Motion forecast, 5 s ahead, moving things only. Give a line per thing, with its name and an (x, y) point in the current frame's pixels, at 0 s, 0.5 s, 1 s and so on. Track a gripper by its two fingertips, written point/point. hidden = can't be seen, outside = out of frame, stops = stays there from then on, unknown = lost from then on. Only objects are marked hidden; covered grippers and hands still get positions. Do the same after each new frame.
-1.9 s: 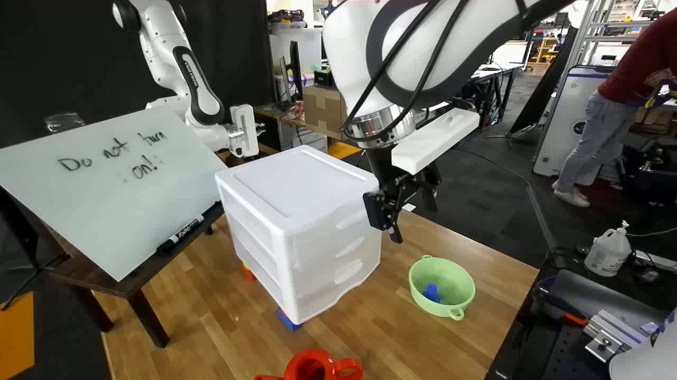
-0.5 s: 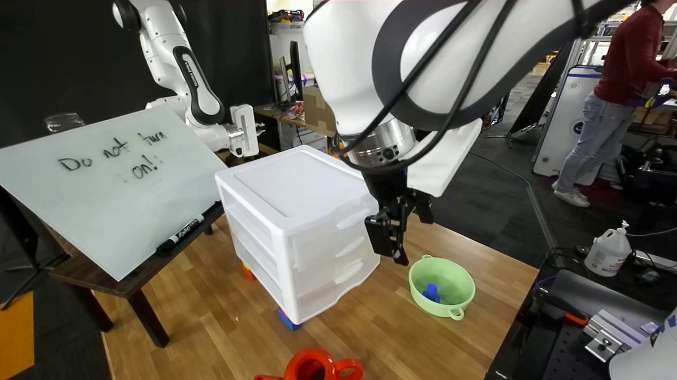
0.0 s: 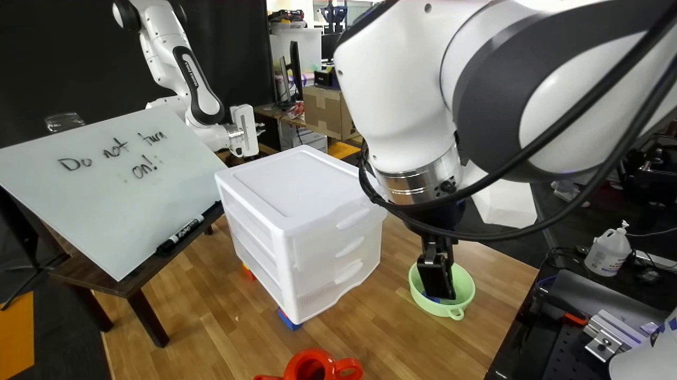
gripper: (447, 243)/(445, 292) (448, 242)/(446, 290) (411, 249)/(421, 299) (379, 260)/(399, 312) (379, 259)/(399, 311) (379, 259)/(399, 312) (381, 238)/(403, 292) (443, 252)/(481, 316) (450, 255)/(490, 320) (437, 257)/(478, 324) (380, 273)/(431, 348)

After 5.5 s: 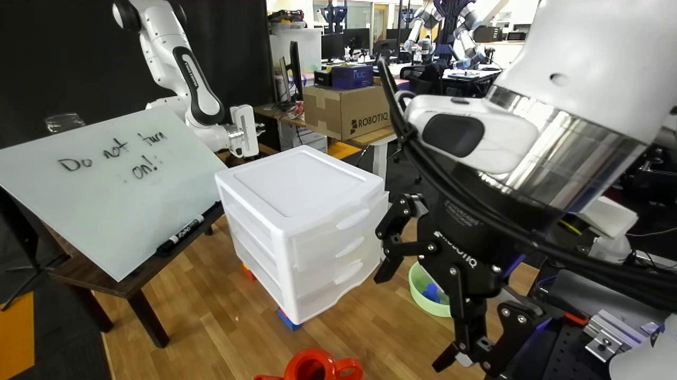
gripper: (380, 279)/(435, 355) (378, 282)/(434, 360) (368, 277)/(425, 357) (356, 251)/(401, 323) (354, 254)/(391, 315) (349, 263)/(378, 320) (347, 271)/(369, 322) (357, 281)/(375, 329) (357, 280)/(375, 328) (364, 281)/(380, 325) (370, 316)/(392, 362)

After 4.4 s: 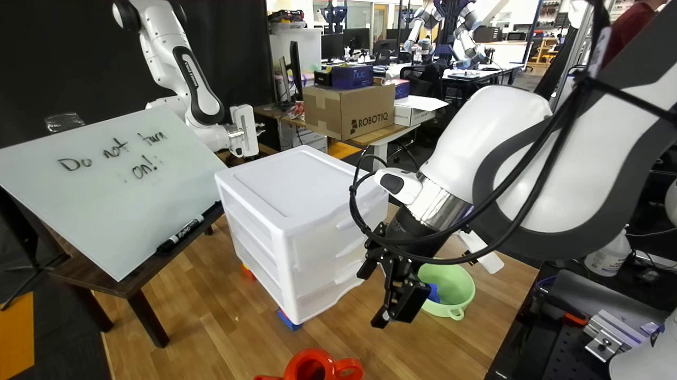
gripper: (362, 276)/(377, 321) (371, 312)/(392, 359) (356, 320)/(377, 364) (355, 322)/(375, 366) (356, 319)/(376, 363) (367, 326)/(386, 366) (359, 332)/(375, 368) (347, 347)/(359, 379) (344, 355)/outside (345, 364)/outside (347, 375)/outside

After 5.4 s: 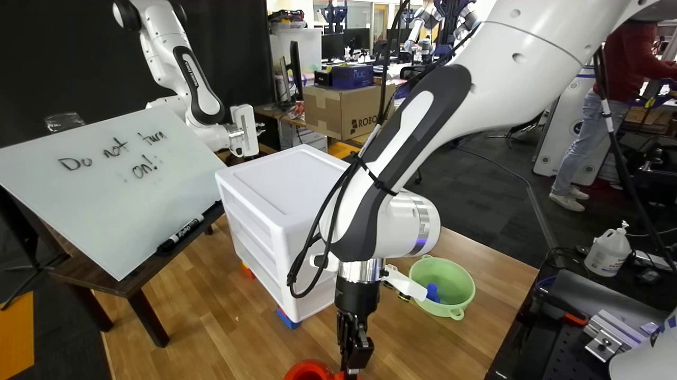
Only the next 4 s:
red teapot: (309, 379) (308, 379) (316, 378) (332, 379) (346, 370) (352, 359) (356, 348) (360, 327) (359, 307)
gripper: (347, 375)/outside (344, 374)/outside (357, 368)/(361, 377) (377, 375)/outside (392, 368)/(396, 379) (401, 363)/(403, 374) (408, 369)/(409, 379) (403, 339)/(402, 347) (402, 334)/(399, 340)

